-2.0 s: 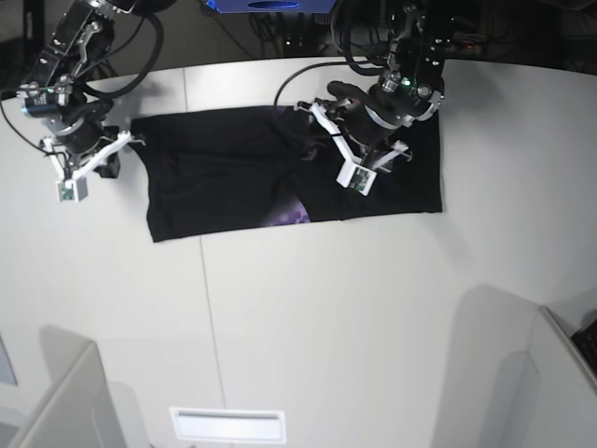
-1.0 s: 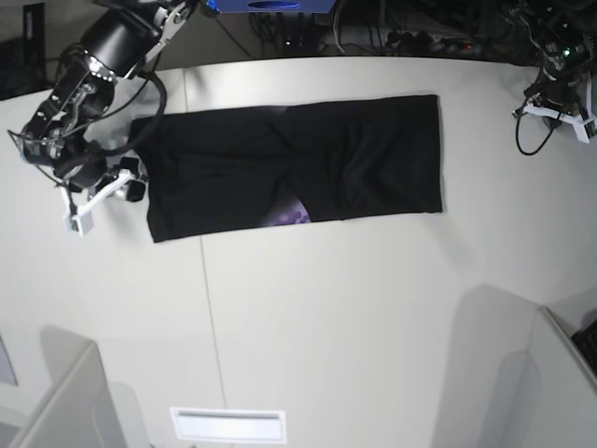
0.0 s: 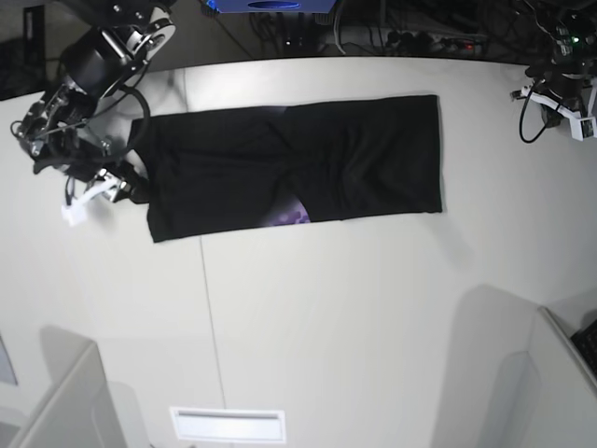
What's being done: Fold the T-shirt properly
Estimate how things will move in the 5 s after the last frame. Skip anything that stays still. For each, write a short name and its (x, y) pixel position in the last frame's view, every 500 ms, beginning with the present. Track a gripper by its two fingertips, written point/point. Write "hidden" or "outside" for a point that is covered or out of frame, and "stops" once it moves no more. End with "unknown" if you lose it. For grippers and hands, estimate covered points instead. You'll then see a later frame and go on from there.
black T-shirt with sun print: (292, 166) (292, 166) (290, 166) (274, 166) (292, 166) (321, 167) (342, 166) (349, 164) stops
robot's left gripper: (546, 128)/(546, 128) (505, 147)/(504, 147) (447, 158)/(447, 158) (429, 159)/(429, 159) (514, 134)/(514, 134) (527, 121)/(527, 121) (489, 127)/(489, 127) (508, 107)/(508, 107) (518, 104)/(517, 104) stops
robot's right gripper: (147, 203)/(134, 191) (175, 189)/(159, 183) (170, 186)/(168, 185) (154, 194)/(152, 194) (208, 201)/(205, 201) (299, 205)/(297, 206) (370, 195)/(368, 196) (400, 172)/(397, 173) (402, 177)/(400, 178) (420, 190)/(388, 205) (438, 229)/(422, 238)

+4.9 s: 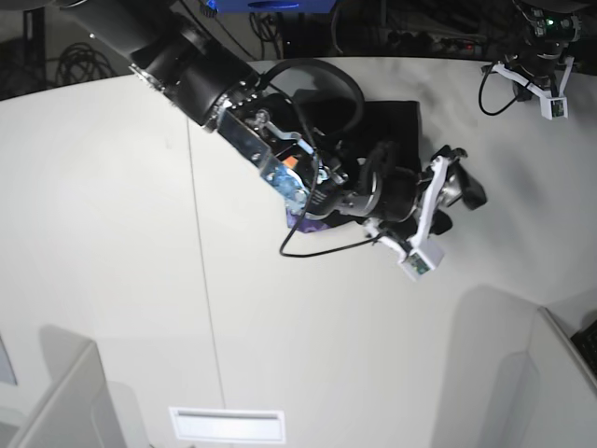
black T-shirt with sun print: (351, 162) (351, 161) (351, 161) (354, 159) (359, 159) (360, 159) (360, 159) (360, 159) (351, 159) (332, 158) (312, 150)
robot's left gripper: (518, 100)/(518, 100) (518, 100)/(518, 100) (518, 100)/(518, 100) (527, 112)/(526, 112) (526, 110)/(526, 110) (502, 145)/(502, 145) (477, 163)/(432, 161) (427, 169)/(389, 172) (394, 167)/(388, 168) (365, 178)/(358, 176) (339, 187)/(334, 181)
robot's right gripper: (480, 211)/(449, 230) (343, 208)/(343, 208) (323, 199)/(323, 199) (371, 190)/(371, 190) (454, 175)/(454, 175) (320, 234)/(320, 234) (277, 202)/(277, 202) (234, 209)/(234, 209) (168, 195)/(167, 195) (132, 176)/(131, 176) (117, 154)/(117, 154)

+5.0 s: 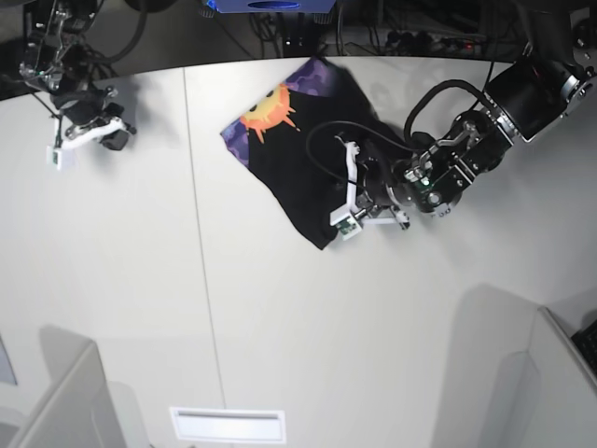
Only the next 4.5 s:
black T-shirt with sun print: (312, 150) (316, 149) (314, 148) (306, 141) (304, 156) stops
robot's left gripper: (339, 187)/(334, 181) (314, 193)/(314, 185) (305, 189)/(306, 181) (293, 185)/(293, 176) (297, 258)/(292, 202) (369, 278)/(369, 278) (367, 158)/(367, 158) (380, 43)/(380, 43) outside outside
robot's right gripper: (117, 154)/(117, 154) (103, 130)/(103, 130) (102, 121)/(102, 121) (103, 125)/(103, 125) (103, 125)/(103, 125) (109, 130)/(108, 130) (98, 93)/(97, 93) outside outside outside

